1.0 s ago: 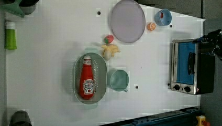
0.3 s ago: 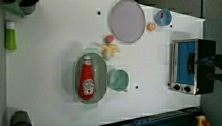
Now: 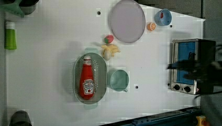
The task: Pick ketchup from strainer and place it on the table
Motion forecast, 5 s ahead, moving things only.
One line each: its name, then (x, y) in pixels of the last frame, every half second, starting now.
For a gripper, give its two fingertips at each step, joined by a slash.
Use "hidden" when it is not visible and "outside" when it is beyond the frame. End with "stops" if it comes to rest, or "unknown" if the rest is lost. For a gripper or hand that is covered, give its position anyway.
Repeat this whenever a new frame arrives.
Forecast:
red ketchup bottle: (87, 79) (87, 79) (87, 79) (87, 79) (87, 79) (85, 78) (86, 79) (93, 81) (115, 62) (151, 39) (169, 37)
black robot gripper: (167, 67)/(184, 76) (115, 83)/(133, 85) (88, 87)/(103, 89) (84, 86)/(99, 88) (80, 86)/(96, 86) (78, 84)/(93, 84) (79, 85)/(94, 85) (84, 86)/(101, 88) (105, 67)/(122, 70) (141, 41)/(157, 48) (161, 39)/(176, 45)

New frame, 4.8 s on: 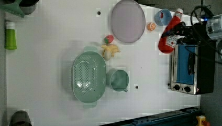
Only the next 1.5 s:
red ketchup bottle: (171, 33) (168, 42) (163, 52) (149, 57)
black robot gripper: (162, 36)/(177, 42) (160, 45)/(174, 50) (156, 53)/(169, 58) (143, 60)/(155, 63)

